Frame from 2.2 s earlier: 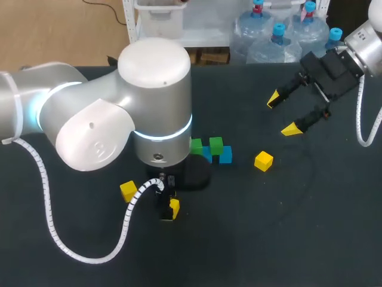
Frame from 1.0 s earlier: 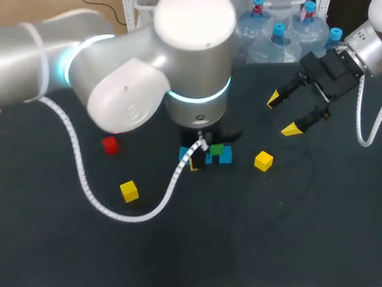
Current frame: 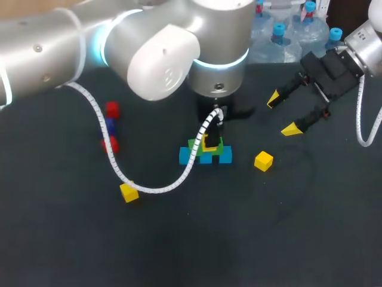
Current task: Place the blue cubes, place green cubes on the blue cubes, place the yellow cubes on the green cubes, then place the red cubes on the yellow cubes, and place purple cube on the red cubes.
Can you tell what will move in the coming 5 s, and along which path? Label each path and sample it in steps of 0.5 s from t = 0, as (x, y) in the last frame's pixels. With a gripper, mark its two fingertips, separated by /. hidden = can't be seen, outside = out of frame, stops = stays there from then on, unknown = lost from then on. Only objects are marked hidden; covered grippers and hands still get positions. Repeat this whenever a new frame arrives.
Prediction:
robot's left gripper: (208, 136)/(210, 146) (206, 135)/(207, 146) (205, 133)/(207, 144) (205, 133)/(207, 143) (205, 133)/(206, 143) (205, 133)/(206, 143) (205, 131)/(206, 142) (205, 131)/(206, 141) (203, 122)/(207, 151) (201, 116)/(206, 147) (190, 122)/(197, 155)

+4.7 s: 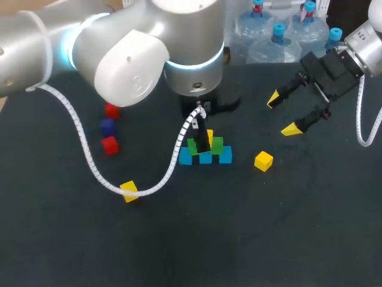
robot's left gripper: (196, 117)/(203, 149) (185, 124)/(192, 157) (173, 130)/(182, 166) (161, 145)/(171, 183) (157, 152)/(171, 190) (157, 156)/(168, 194) (156, 155)/(167, 193) (152, 152)/(163, 190) stops
robot's right gripper: (283, 132)/(270, 106) (283, 132)/(270, 106) (283, 132)/(270, 106) (283, 132)/(270, 106) (283, 132)/(270, 106) (283, 132)/(270, 106) (283, 132)/(270, 106) (283, 132)/(270, 106) (281, 139)/(260, 116) (283, 153)/(262, 133) (283, 166)/(262, 142)

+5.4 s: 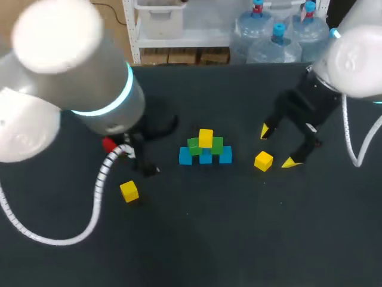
robot's left gripper: (145, 132)/(153, 169) (136, 120)/(142, 153) (138, 119)/(141, 149) (134, 104)/(140, 132) (126, 95)/(129, 124) (128, 94)/(129, 121) stops
robot's right gripper: (284, 166)/(264, 139) (284, 166)/(266, 137) (288, 168)/(271, 138) (282, 167)/(264, 138) (284, 167)/(267, 139) (284, 163)/(268, 135) (283, 166)/(262, 139) (275, 163)/(254, 139) (279, 172)/(257, 147) (274, 166)/(252, 143) (275, 168)/(253, 145)

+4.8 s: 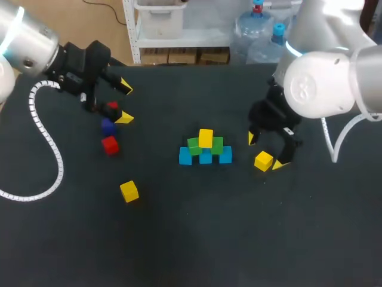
yellow cube: (264, 161) (264, 161) (264, 161) (264, 161) (264, 161) (264, 162) (265, 163) (265, 163) (266, 164) (262, 160) (252, 143)
robot's right gripper: (274, 167)/(253, 144) (274, 169)/(255, 149) (274, 170)/(255, 149) (274, 171)/(257, 152) (271, 171)/(256, 155) (269, 168)/(260, 158) (276, 173)/(257, 153) (274, 172)/(260, 156) (270, 169)/(263, 160) (267, 168)/(260, 159) (256, 145)/(252, 136)

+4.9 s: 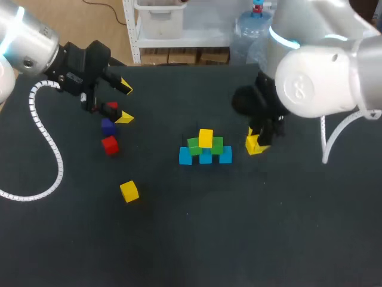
yellow cube: (254, 145) (242, 137) (230, 139) (226, 141) (225, 142) (224, 143) (224, 142) (222, 140) (221, 139) stops
robot's right gripper: (258, 150)/(253, 141) (245, 142)/(241, 132) (232, 144)/(228, 135) (229, 145)/(225, 136) (228, 148)/(224, 139) (227, 148)/(223, 138) (227, 146)/(223, 137) (225, 144)/(222, 135) stops

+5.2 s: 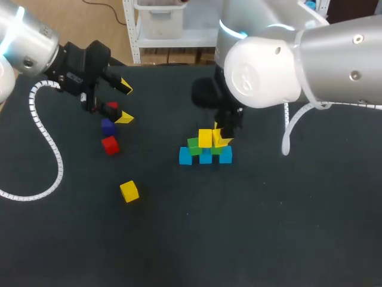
robot's right gripper: (223, 142)/(220, 134) (222, 142)/(219, 133) (222, 141)/(219, 132) (222, 141)/(219, 132) (222, 142)/(218, 133) (223, 146)/(215, 120) (238, 138)/(233, 117) (236, 136)/(236, 135) (232, 139)/(232, 138) stops

